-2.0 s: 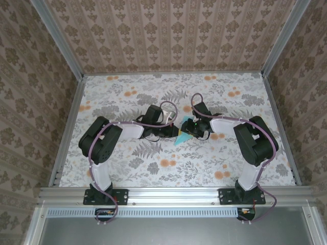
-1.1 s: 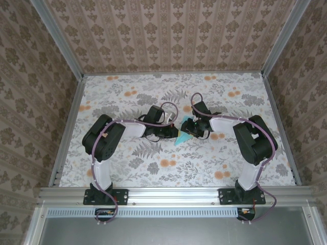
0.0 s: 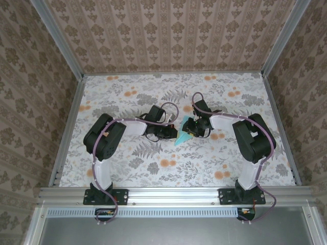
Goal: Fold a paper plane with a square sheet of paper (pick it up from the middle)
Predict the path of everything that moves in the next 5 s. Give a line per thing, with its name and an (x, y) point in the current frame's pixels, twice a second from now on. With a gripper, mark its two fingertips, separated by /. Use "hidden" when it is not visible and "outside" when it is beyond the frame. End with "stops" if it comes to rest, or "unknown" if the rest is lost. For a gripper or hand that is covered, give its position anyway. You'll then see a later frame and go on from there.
robot's right gripper: (184, 132)/(189, 134) (184, 132)/(189, 135) (184, 132)/(189, 135) (185, 133)/(189, 135) (185, 133)/(189, 135) (184, 133)/(188, 135) (184, 133)/(188, 135) (184, 132)/(188, 135) (187, 128)/(189, 129) (184, 133)/(184, 133) (191, 125)/(192, 126)

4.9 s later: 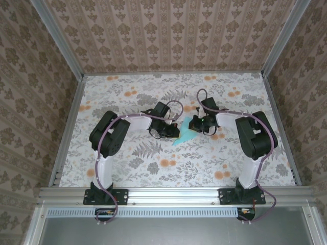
robot's left gripper: (178, 137)/(178, 137) (178, 137)/(178, 137) (178, 137)/(178, 137) (178, 137)/(178, 137) (179, 135)/(179, 135) (181, 131)/(182, 131) (182, 132)/(182, 132) (180, 133)/(180, 133) stops
robot's right gripper: (189, 128)/(190, 128) (186, 125)/(187, 126) (187, 127)/(189, 128) (188, 128)/(192, 129) (188, 128)/(192, 130) (188, 128)/(193, 130) (187, 128)/(193, 130) (187, 128)/(193, 130) (187, 127)/(193, 130) (186, 122)/(189, 123) (184, 131)/(184, 131)

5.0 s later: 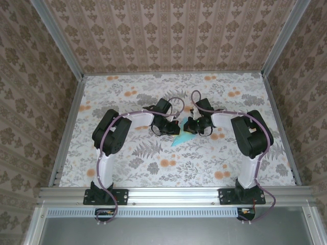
robot's right gripper: (184, 131)/(184, 131) (192, 124)/(192, 124) (200, 116)/(200, 117) (184, 128)/(184, 128) (184, 131)/(184, 131) (188, 131)/(188, 132) stops

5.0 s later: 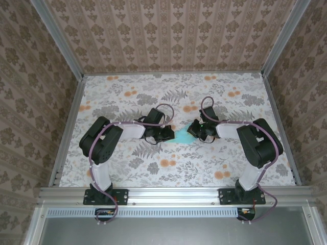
robot's left gripper: (173, 138)/(173, 138) (173, 138)/(173, 138) (173, 138)/(173, 138) (175, 137)/(176, 137) (175, 137)/(175, 137) (164, 138)/(164, 138) (168, 135)/(169, 134) (171, 139)/(171, 139) stops
robot's right gripper: (188, 132)/(189, 132) (180, 131)/(181, 132) (181, 134)/(181, 135) (181, 134)/(182, 135) (181, 134)/(182, 135) (182, 135)/(182, 135) (182, 134)/(182, 134) (182, 134)/(182, 134) (175, 136)/(175, 136) (185, 133)/(185, 133) (204, 130)/(204, 130)

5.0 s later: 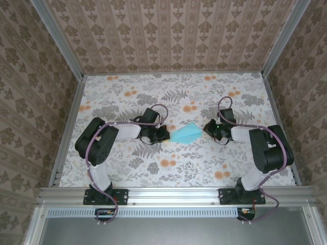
turquoise folded paper plane: (185, 135) (184, 135) (184, 134) (181, 132) (178, 129) (174, 123) (169, 118) (168, 116) (163, 117) (150, 120) (150, 125)
robot's left gripper: (169, 139)/(169, 139) (162, 127)/(170, 125) (141, 116)/(158, 115) (137, 120)/(153, 116) (138, 121)/(152, 116) (143, 124)/(154, 117) (155, 121)/(163, 115) (162, 117)/(164, 115) (162, 117)/(162, 117) (148, 116)/(148, 116) (150, 121)/(153, 121)
robot's right gripper: (204, 130)/(204, 130) (199, 126)/(203, 130) (188, 133)/(193, 138) (185, 131)/(188, 134) (183, 126)/(184, 128) (180, 120)/(180, 120) (171, 111)/(171, 111) (171, 111)/(171, 111) (173, 111)/(176, 115) (188, 117)/(198, 121) (196, 124)/(207, 128)

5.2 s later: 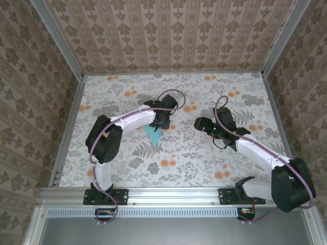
turquoise folded paper plane: (154, 128) (154, 128) (154, 128) (160, 128) (167, 128) (174, 129) (175, 128) stops
robot's left gripper: (155, 123)/(163, 124) (139, 118)/(151, 114) (122, 124)/(136, 117) (124, 124)/(138, 117) (131, 127)/(143, 120) (150, 131)/(157, 125) (161, 134)/(167, 129) (164, 133)/(169, 129) (166, 132)/(170, 128) (170, 130)/(170, 130) (171, 130)/(171, 130)
robot's right gripper: (196, 123)/(208, 128) (168, 131)/(176, 133) (148, 137)/(155, 137) (163, 141)/(170, 139) (174, 131)/(180, 129) (174, 132)/(180, 133) (176, 131)/(181, 133) (177, 130)/(181, 132) (177, 130)/(181, 132) (177, 130)/(182, 132) (178, 138)/(183, 135)

